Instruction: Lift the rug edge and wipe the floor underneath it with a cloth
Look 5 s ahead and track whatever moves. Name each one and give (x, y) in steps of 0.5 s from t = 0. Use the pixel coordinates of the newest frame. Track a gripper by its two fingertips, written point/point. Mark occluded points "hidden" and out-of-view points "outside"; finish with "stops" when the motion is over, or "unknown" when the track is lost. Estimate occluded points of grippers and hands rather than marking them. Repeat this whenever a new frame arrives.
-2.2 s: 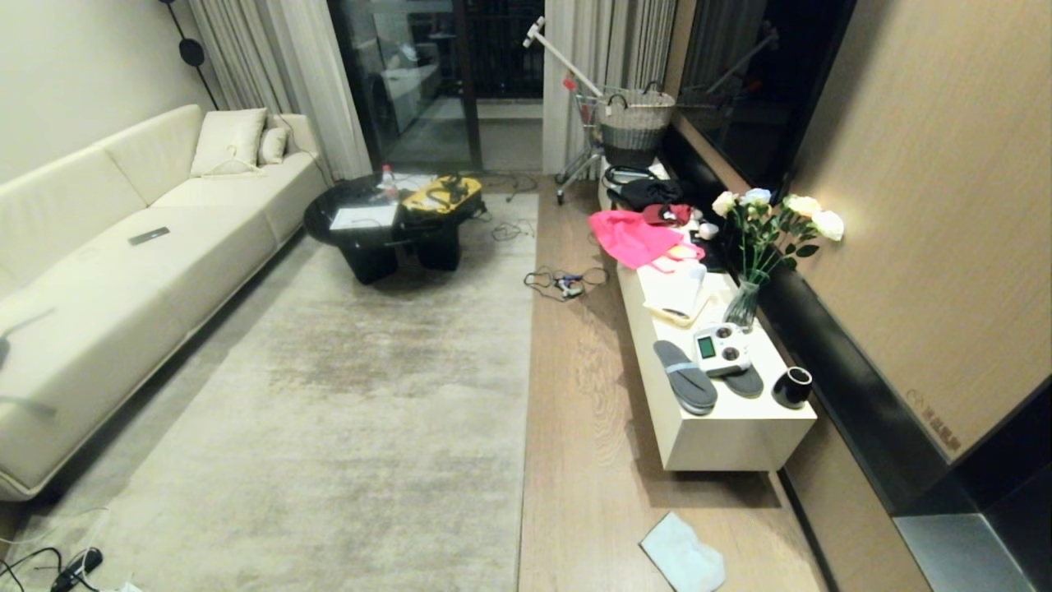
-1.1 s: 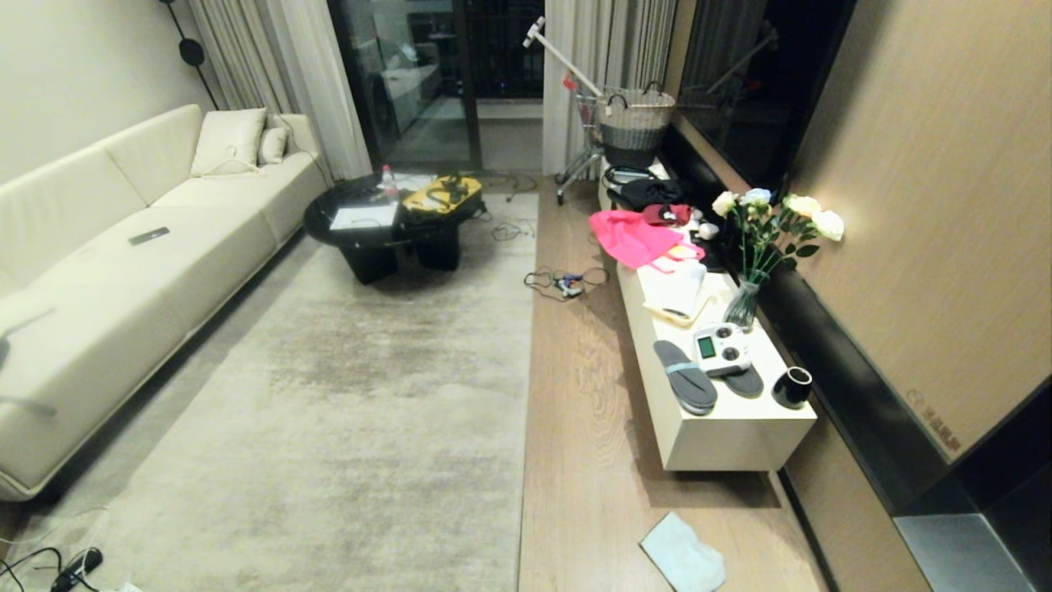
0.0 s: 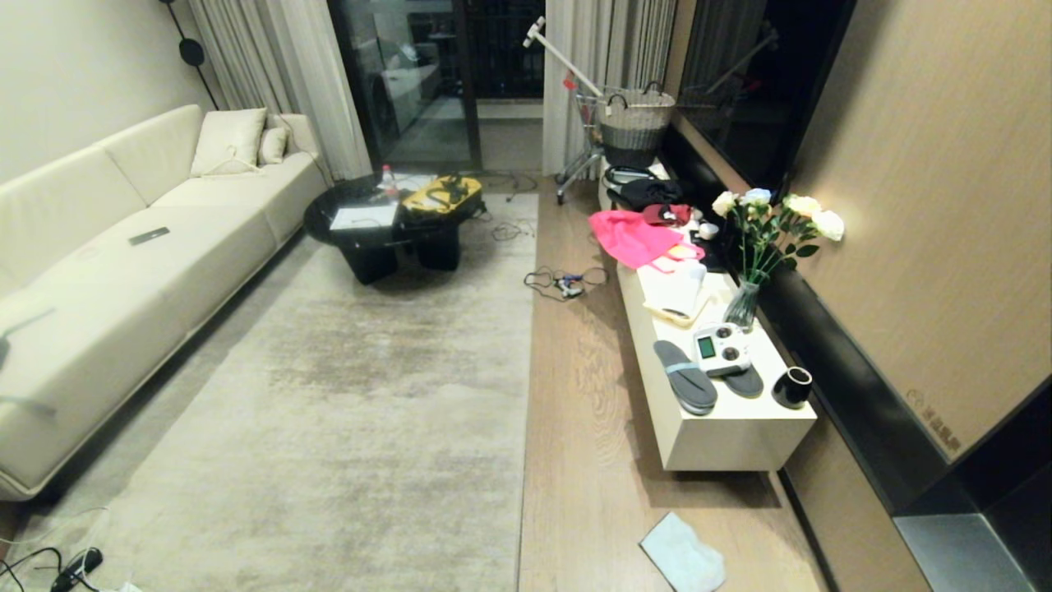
light blue cloth: (684, 556) (685, 554) (686, 552) (687, 550) (689, 546) (693, 541) (699, 530) (706, 519) (713, 505) (717, 499) (719, 496)

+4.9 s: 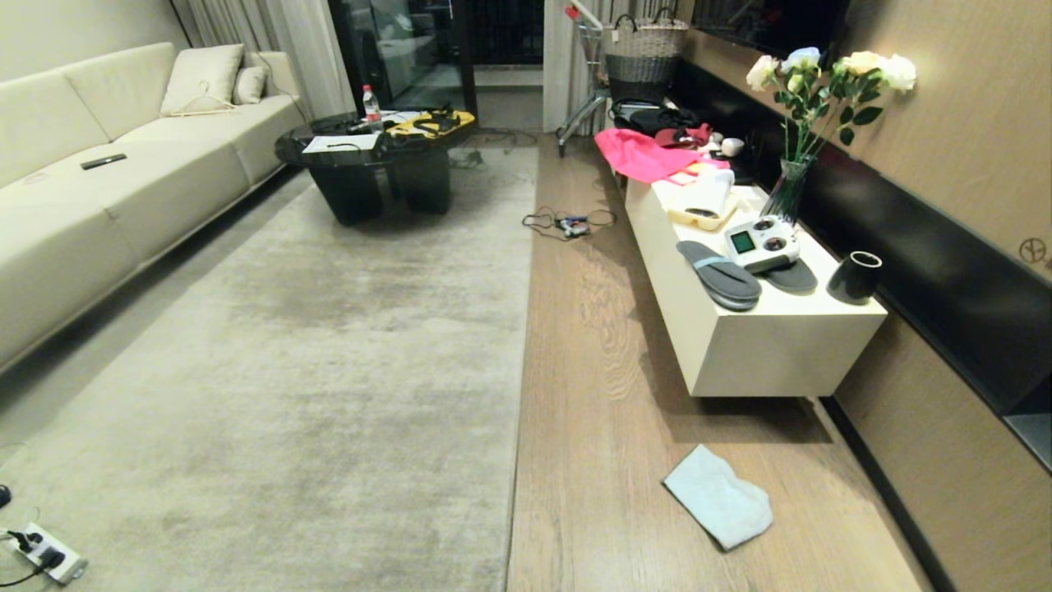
light blue cloth: (718, 497) (720, 495) (720, 493) (720, 493) (720, 488) (720, 478) (723, 452) (726, 428) (734, 403) (741, 380) (751, 357)

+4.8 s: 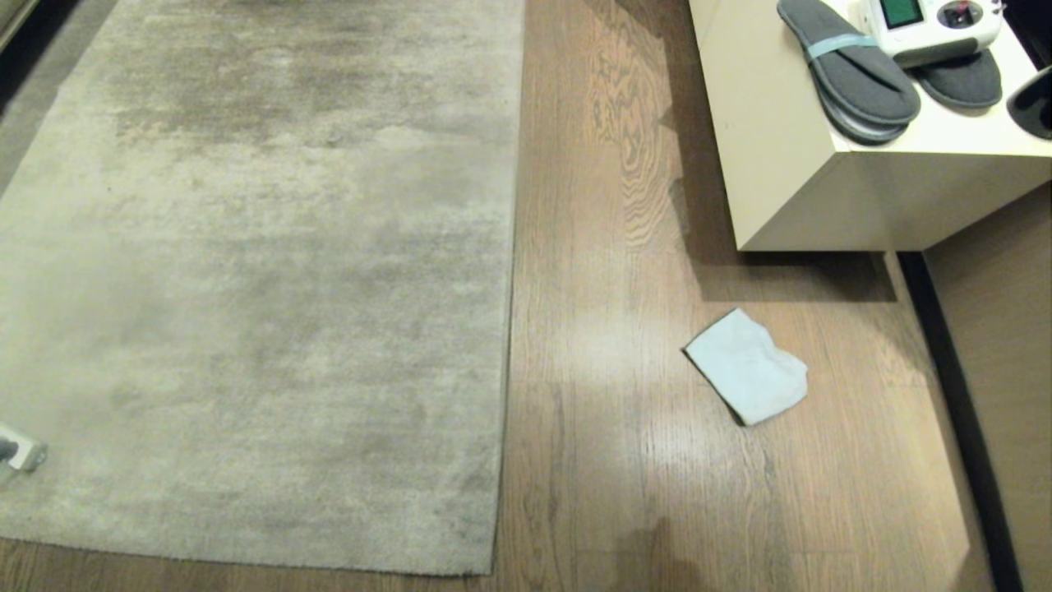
light blue cloth: (746, 367) (759, 344) (772, 322) (791, 298) (814, 274) (834, 256) (852, 241) stops

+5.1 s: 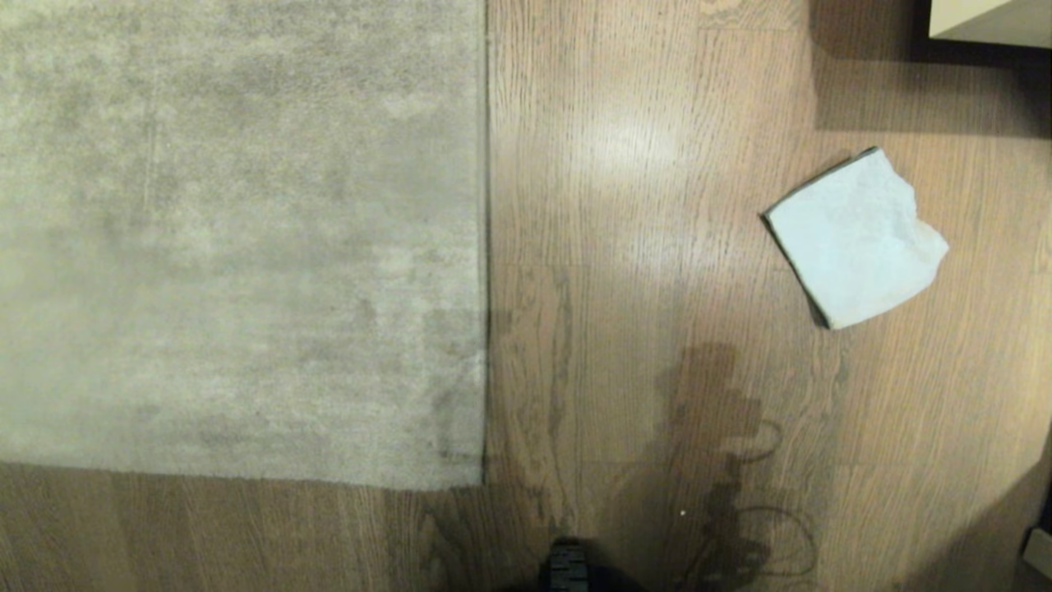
robot's right gripper: outside outside outside outside outside outside outside (956, 353)/(966, 349) (869, 288)/(924, 275) (870, 251)/(945, 232) (859, 234)/(934, 214)

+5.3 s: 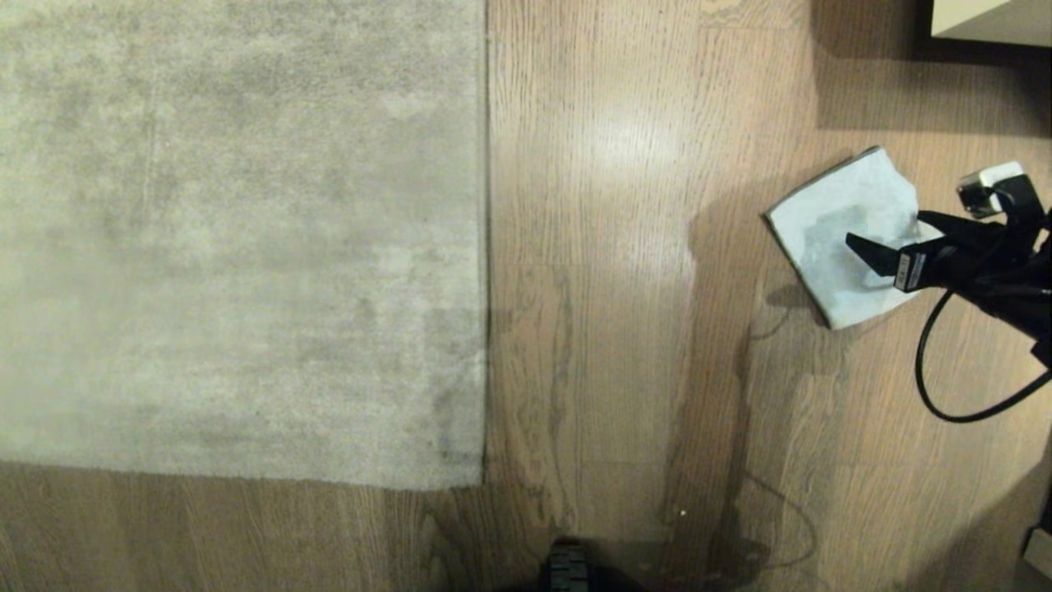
light blue cloth: (855, 238) (855, 238) (853, 240) (850, 243) (850, 245) (850, 243) (854, 242) (860, 250) (869, 253) (879, 258) (888, 262)
robot's right gripper: (857, 232)/(932, 211) (852, 232)/(927, 211) (842, 239)/(914, 219) (837, 248)/(905, 228) (862, 242)/(881, 237) (873, 238)/(875, 238) (881, 241)/(883, 241) (892, 252)/(895, 252) (903, 258)/(905, 258) (913, 262)/(916, 262) (921, 272)/(923, 272)

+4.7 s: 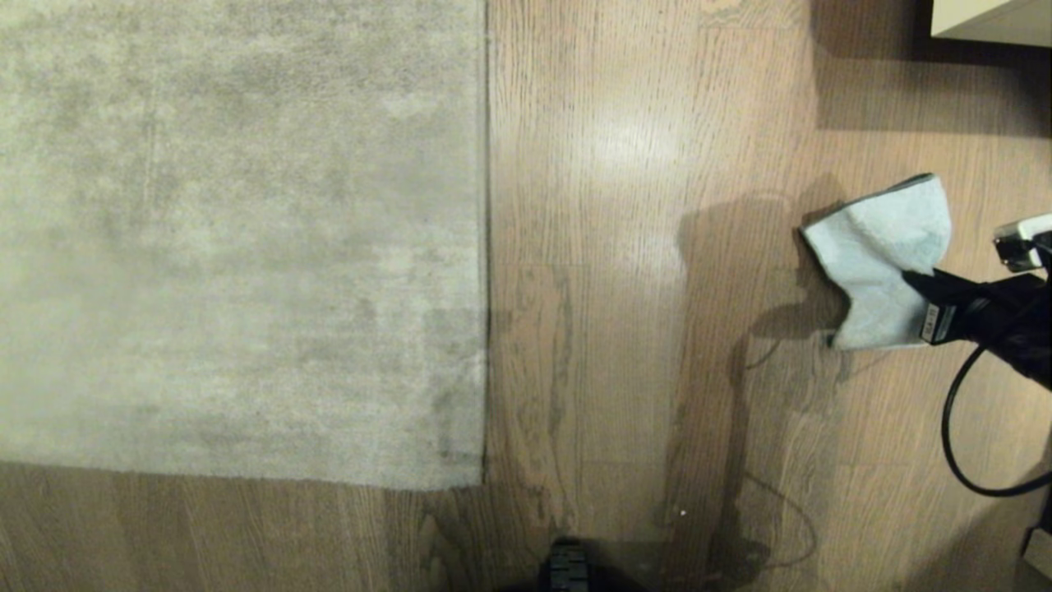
light blue cloth: (884, 261) (892, 264) (909, 273) (923, 295) (933, 312) (941, 327) (946, 347) (948, 364) (956, 391) (977, 447) (997, 514)
robot's right gripper: (917, 267)/(920, 267) (926, 270)/(929, 269) (946, 282)/(948, 282) (963, 306)/(966, 305) (974, 324)/(977, 323) (983, 336)/(987, 336) (991, 357)/(994, 356) (995, 367)/(998, 367) (999, 389)/(1002, 388) (1025, 449)/(1028, 448) (1050, 512)/outside

